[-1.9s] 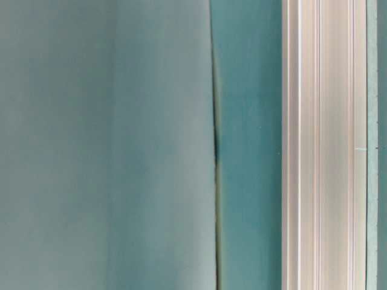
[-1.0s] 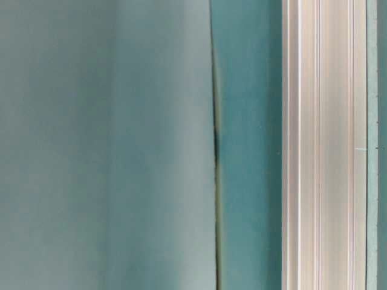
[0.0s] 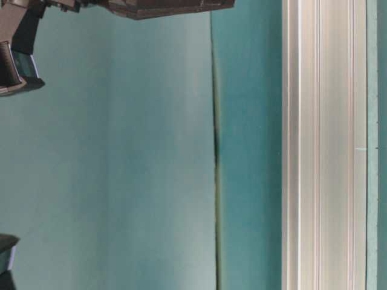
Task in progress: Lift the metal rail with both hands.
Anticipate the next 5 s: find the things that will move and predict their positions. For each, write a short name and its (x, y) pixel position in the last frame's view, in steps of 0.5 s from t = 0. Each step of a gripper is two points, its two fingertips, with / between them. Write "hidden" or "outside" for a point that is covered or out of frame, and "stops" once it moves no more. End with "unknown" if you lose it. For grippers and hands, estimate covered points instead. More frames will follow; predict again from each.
silver aluminium rail: (324, 147) (324, 147) (324, 147) (324, 147) (324, 147) (324, 147) (324, 147) (324, 147) (306, 147) (242, 147) (150, 148)
left gripper: outside (230, 289)/(226, 289) (264, 289)/(251, 285) (299, 289)/(276, 280) (333, 289)/(302, 277) (351, 289)/(321, 278) (361, 289)/(335, 280) (359, 289)/(339, 282) (337, 289)/(318, 284) (275, 289)/(259, 288) (178, 289)/(169, 289)
right gripper: (235, 1)/(230, 3) (245, 1)/(240, 3) (271, 2)/(255, 11) (297, 4)/(269, 19) (327, 2)/(294, 21) (347, 1)/(316, 17) (360, 0)/(333, 13) (359, 0)/(339, 10) (342, 0)/(323, 10) (271, 0)/(257, 8) (184, 0)/(174, 6)

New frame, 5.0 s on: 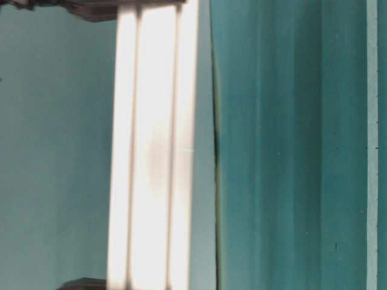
silver aluminium rail: (152, 148) (63, 149) hidden hidden hidden hidden hidden hidden (131, 148) (210, 148) (282, 149)
left gripper: (178, 289)/(169, 289) outside outside outside outside outside outside outside (155, 289)/(150, 287) (237, 289)/(227, 284) (313, 289)/(298, 283)
right gripper: (186, 0)/(177, 6) (91, 0)/(87, 1) outside outside outside outside outside outside (156, 0)/(148, 8) (237, 1)/(226, 10) (309, 3)/(295, 14)

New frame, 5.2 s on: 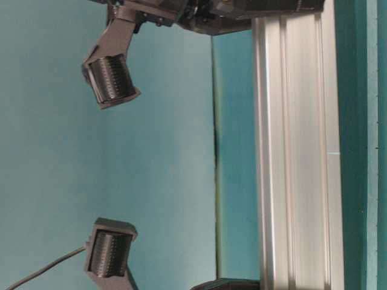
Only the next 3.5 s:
silver aluminium rail: (298, 152) (312, 147) (318, 146) (321, 146) (325, 147) stops
left gripper: (333, 289)/(314, 285) (343, 289)/(325, 281) (349, 289)/(331, 280) (353, 289)/(334, 281) (357, 289)/(338, 281) outside outside outside
right gripper: (324, 5)/(308, 16) (343, 0)/(325, 10) (350, 0)/(331, 9) (353, 0)/(334, 10) (357, 0)/(337, 10) (322, 1)/(305, 13) (262, 2)/(248, 16) (203, 3)/(191, 20)

